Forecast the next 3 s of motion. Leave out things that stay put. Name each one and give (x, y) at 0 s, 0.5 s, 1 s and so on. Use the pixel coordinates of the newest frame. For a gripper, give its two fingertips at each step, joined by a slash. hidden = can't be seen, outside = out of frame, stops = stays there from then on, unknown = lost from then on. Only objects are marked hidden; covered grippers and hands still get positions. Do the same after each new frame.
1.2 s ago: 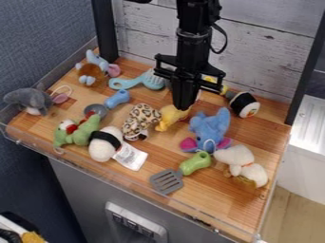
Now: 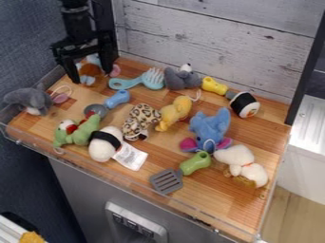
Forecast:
blue and brown plush mouse: (95, 69) (97, 69) (99, 70) (101, 72) (100, 71) stops
black robot gripper: (77, 83)/(108, 73) (81, 80)/(113, 73) (85, 80)/(118, 76) (91, 84)/(122, 80) (97, 86)/(119, 82) (103, 88)/(115, 85) (103, 88)/(113, 87)

